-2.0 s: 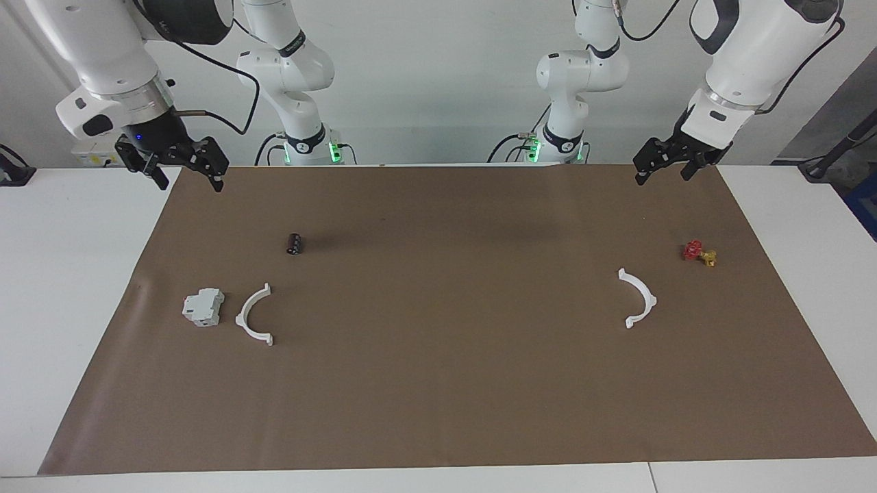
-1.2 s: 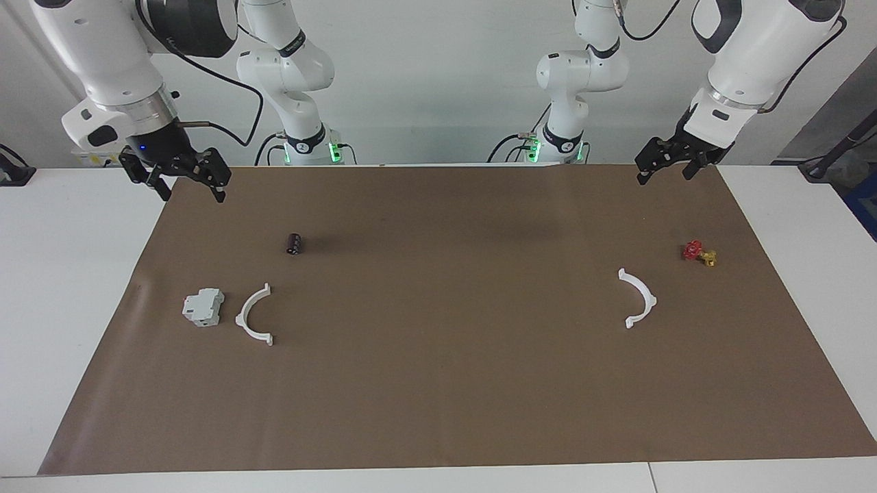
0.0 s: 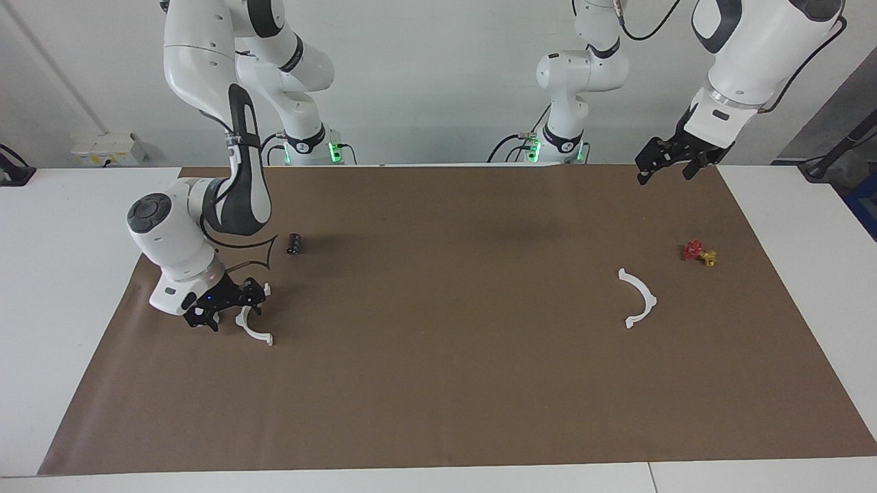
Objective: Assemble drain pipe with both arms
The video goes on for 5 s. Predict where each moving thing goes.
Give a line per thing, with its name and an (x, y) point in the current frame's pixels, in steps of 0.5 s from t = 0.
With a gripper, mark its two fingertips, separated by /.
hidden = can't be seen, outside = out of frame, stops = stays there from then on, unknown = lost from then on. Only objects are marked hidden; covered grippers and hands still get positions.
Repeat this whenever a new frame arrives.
white half-ring pipe clamp: (254, 315) (254, 315) (254, 312) (283, 309) (354, 299) (420, 295) (429, 294) (434, 293) stops
robot's right gripper: (216, 328)/(256, 313) (226, 332)/(254, 319) (238, 330)/(246, 326) (283, 321)/(292, 318) (375, 305)/(383, 302) (406, 307)/(414, 305) (420, 302)/(428, 300) (421, 302)/(428, 300) (421, 300)/(441, 295) (360, 277)/(403, 271) (262, 254)/(304, 259)

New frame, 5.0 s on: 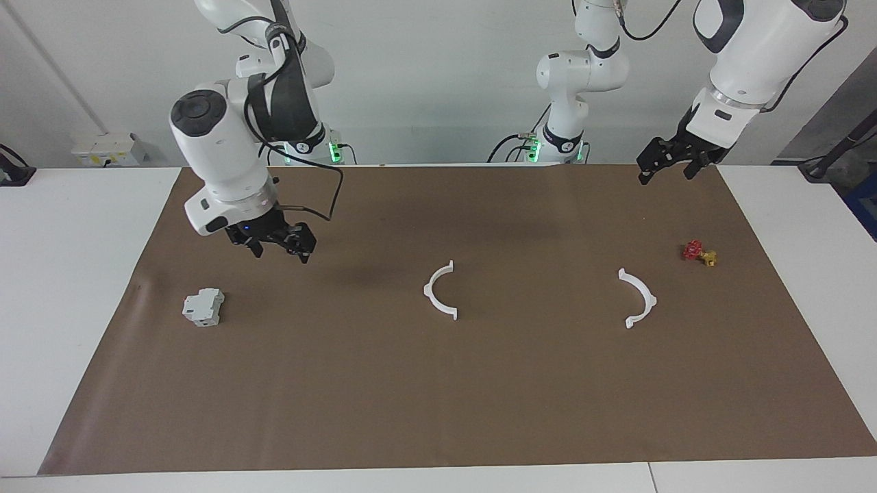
white half-ring pipe clamp: (639, 297) (639, 297) (639, 297) (639, 297) (639, 297) (639, 297) (638, 297) (635, 296) (645, 278) (663, 238) (606, 237)
robot's left gripper: (648, 179)/(690, 173) (654, 223)/(691, 215) (637, 261)/(669, 251) (625, 277)/(654, 267) (627, 288)/(655, 276) (632, 288)/(660, 276) (636, 290)/(652, 284) (642, 290)/(644, 289) (656, 265)/(659, 264) (670, 227)/(673, 227) (615, 229)/(618, 228)
robot's right gripper: (262, 254)/(304, 259) (182, 234)/(227, 240) (142, 178)/(195, 182) (156, 176)/(208, 179) (164, 173)/(215, 174) (175, 176)/(226, 175) stops

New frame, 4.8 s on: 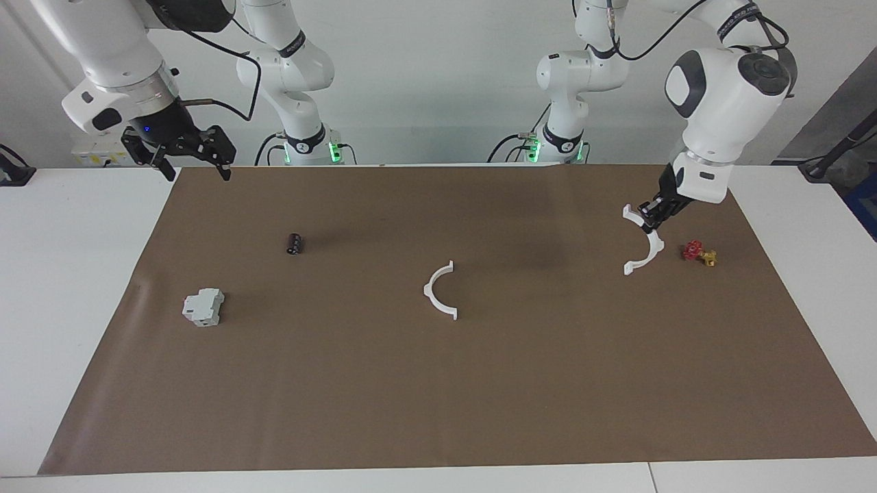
white half-ring pipe clamp: (644, 240) (552, 235) (512, 244) (504, 269) (493, 285) (481, 288) (475, 288) stops
robot's left gripper: (650, 229)/(652, 228) (555, 222)/(558, 220) (512, 225)/(514, 224) (508, 258)/(510, 256) (498, 278)/(500, 276) (484, 279)/(486, 278) (479, 278)/(481, 277) stops

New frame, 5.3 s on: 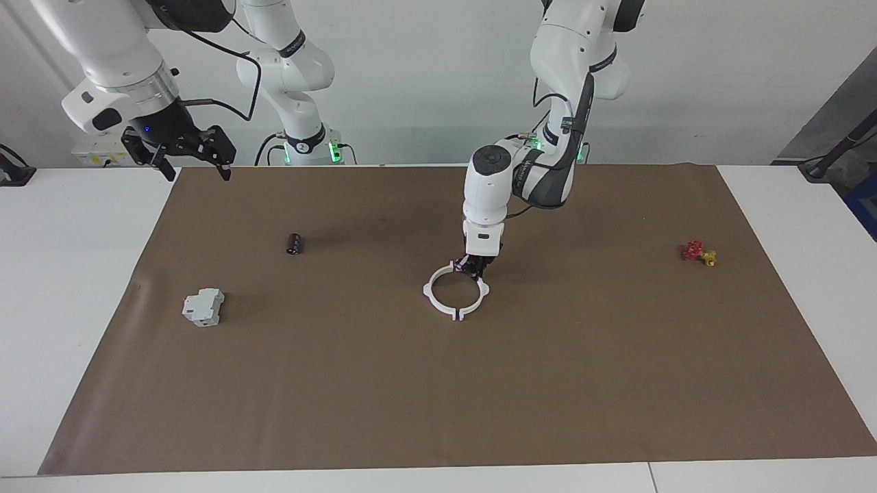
robot's left gripper: (471, 278)/(473, 277) (471, 278)/(473, 277) (463, 283)/(482, 270) (469, 285)/(496, 266) (575, 260)/(608, 242) (671, 228)/(711, 216) (649, 201)/(692, 193) (632, 213)/(674, 207) (638, 214)/(681, 209) (645, 200)/(690, 195) (641, 197)/(685, 193)

